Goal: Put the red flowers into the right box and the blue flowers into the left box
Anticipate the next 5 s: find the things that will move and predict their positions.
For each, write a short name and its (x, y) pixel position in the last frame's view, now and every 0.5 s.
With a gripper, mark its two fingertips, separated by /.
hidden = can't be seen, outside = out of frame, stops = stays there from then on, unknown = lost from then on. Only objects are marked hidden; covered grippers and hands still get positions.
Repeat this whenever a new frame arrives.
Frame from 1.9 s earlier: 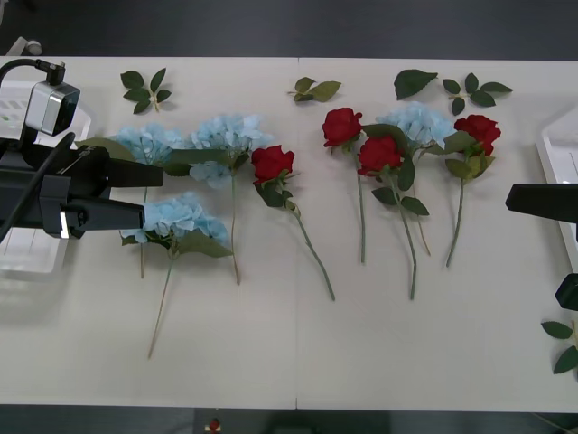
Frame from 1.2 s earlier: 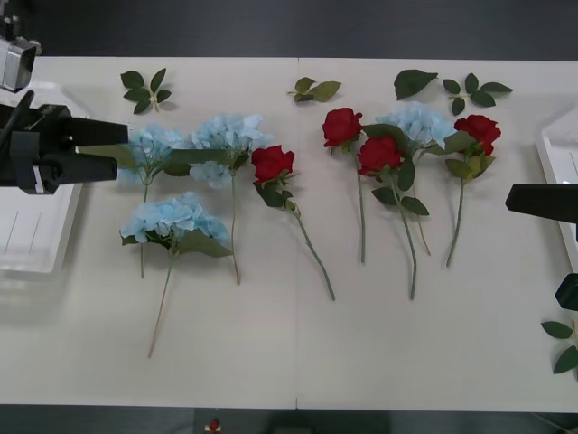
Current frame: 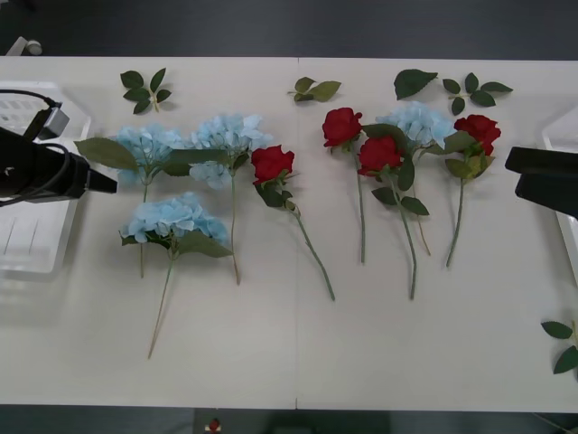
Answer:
blue hydrangea: (140, 159) (140, 159) (140, 159) (142, 158) (145, 157) (138, 144) (67, 96) (13, 93) (4, 112) (8, 134) (15, 143)
robot's left gripper: (111, 187)/(71, 193) (141, 178)/(97, 180) (153, 185)/(109, 186) (169, 189)/(126, 188) (158, 187)/(148, 186) (140, 177)/(139, 177) (56, 119)/(56, 119) outside outside outside outside
robot's right gripper: (525, 178)/(512, 155) (491, 168)/(502, 181) (509, 166)/(538, 177) (462, 168)/(509, 185) (450, 154)/(497, 174) (452, 144)/(495, 165) (452, 148)/(495, 165) (447, 162)/(488, 177) (464, 165)/(468, 166) (465, 165)/(465, 165) (527, 142)/(528, 142)

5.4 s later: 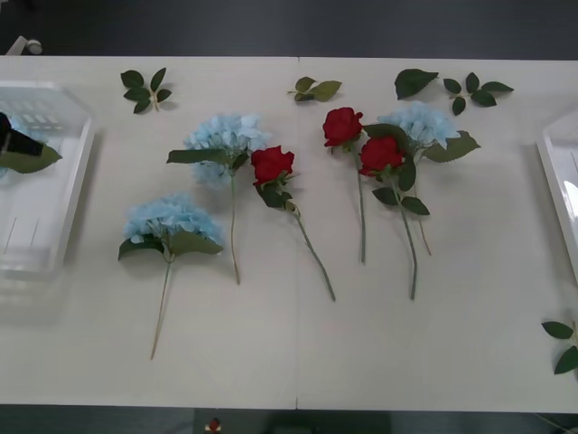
blue hydrangea: (172, 234) (172, 234) (172, 234) (172, 234) (174, 232) (179, 228) (179, 223) (174, 218) (168, 213) (113, 161) (32, 85)
robot's left gripper: (39, 150)/outside (131, 191)/(89, 184) (140, 216)/(94, 202) (155, 246)/(107, 238) (173, 253)/(124, 244) (185, 254)/(138, 249) (187, 244)/(141, 239) (176, 244)/(149, 241) (163, 241)/(162, 241) (126, 207)/(126, 207) (6, 132)/(6, 132)
robot's right gripper: outside outside outside outside outside (534, 156)/outside (437, 162)/(484, 175) (418, 163)/(464, 172) (403, 167)/(449, 175) (399, 167)/(437, 175) (418, 171)/(418, 171)

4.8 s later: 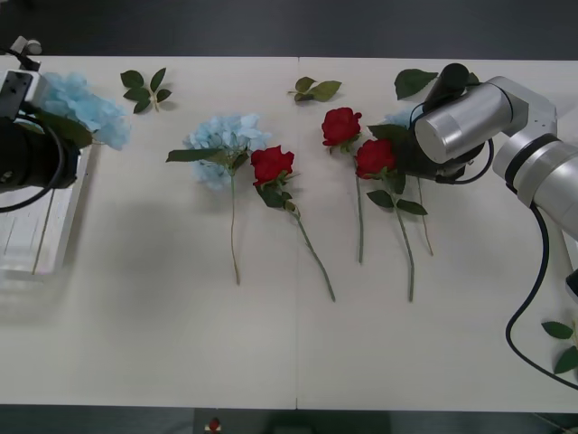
blue hydrangea: (72, 122) hidden hidden hidden (22, 187) stops
blue hydrangea: (421, 139) (425, 139) (433, 111) (447, 65) (451, 42) (401, 49) (354, 53) (331, 59) (325, 58) (323, 57) (321, 55)
robot's left gripper: (61, 161)/(61, 161) outside outside outside outside (5, 173)/outside (166, 199)/(143, 180) (202, 256)/(199, 232) (265, 279)/(272, 259) (330, 257)/(323, 238) (349, 217)/(340, 209)
robot's right gripper: (411, 169)/(425, 172) (418, 171)/(418, 171) (440, 150)/(441, 150) (446, 106)/(447, 106) (442, 96)/(442, 96) (392, 117)/(392, 117) (339, 126)/(339, 126) (316, 135)/(316, 135) (312, 133)/(312, 133) (307, 132)/(307, 132) (307, 132)/(307, 132)

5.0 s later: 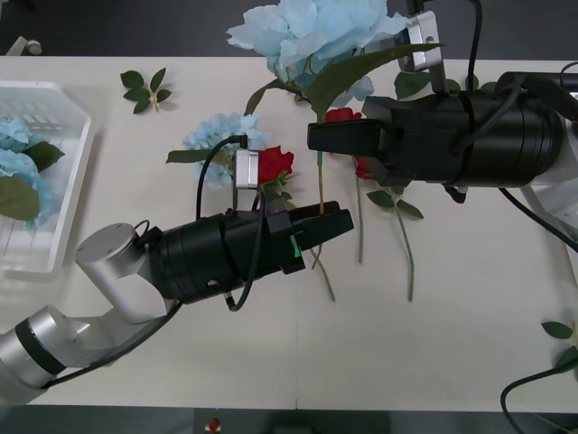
blue hydrangea: (321, 55) (328, 57) (336, 59) (201, 30) (83, 25) (43, 59) (23, 94) (23, 107) (19, 116) hidden hidden
red rose: (388, 185) (388, 185) (388, 185) (388, 185) (388, 185) (388, 185) (388, 185) (389, 186) (392, 186) (394, 185) (411, 170)
robot's left gripper: (349, 217)/(340, 209) (346, 214)/(346, 214) (333, 212)/(333, 212) (223, 168)/(223, 167) (77, 146)/(77, 146) outside outside outside outside outside outside
robot's right gripper: (307, 132)/(307, 132) (307, 129)/(307, 129) (308, 134)/(305, 124) (310, 138)/(304, 121) (347, 159)/(360, 146) (391, 179)/(432, 171) (397, 184)/(444, 179) (380, 186)/(425, 184) (379, 196)/(414, 194) (394, 194)/(395, 194) (398, 191)/(398, 191)

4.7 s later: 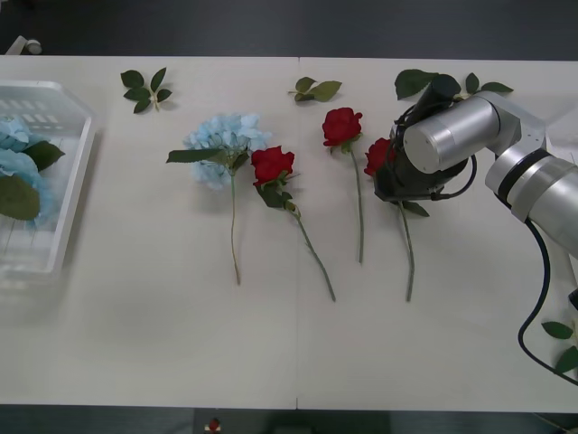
blue hydrangea: (222, 155) (222, 155) (222, 155) (222, 155) (222, 155) (222, 155) (221, 152) (223, 150) (154, 99) (85, 49) hidden
red rose: (395, 184) (422, 161) (527, 112) hidden hidden (571, 165) (574, 161) stops
robot's left gripper: outside outside outside outside (152, 187)/(113, 174) (233, 193)/(191, 178) (251, 183)/(213, 172) (228, 173)/(224, 172) (201, 156)/(200, 156) (26, 68)/(25, 68) outside
robot's right gripper: (393, 195)/(393, 195) (419, 174)/(420, 174) (558, 135)/(558, 135) outside outside outside outside (455, 149)/(504, 153) (364, 160)/(411, 158) (343, 166)/(388, 165) (338, 176)/(381, 177)

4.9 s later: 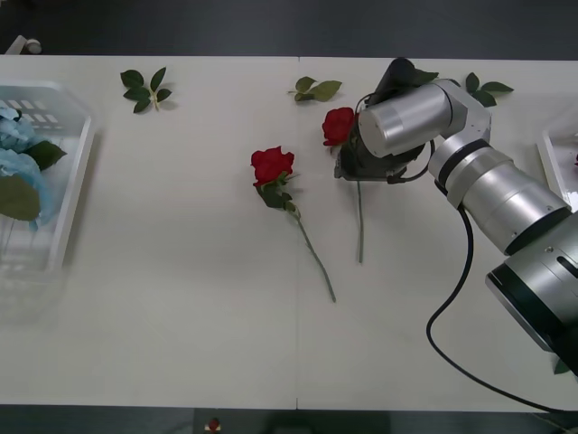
red rose: (346, 145) (349, 144) (351, 143) (356, 138) hidden hidden hidden hidden hidden hidden hidden
robot's left gripper: outside outside outside outside outside (12, 163)/outside (125, 166)/(82, 149) (198, 196)/(152, 195) (260, 183)/(210, 190) (280, 190)/(231, 198) (296, 186)/(249, 193)
robot's right gripper: (338, 173)/(381, 174) (346, 178)/(373, 179) (358, 177)/(358, 177) (359, 174)/(359, 174) (431, 144)/(432, 144) (576, 109)/(576, 109) outside outside outside outside (555, 153)/outside

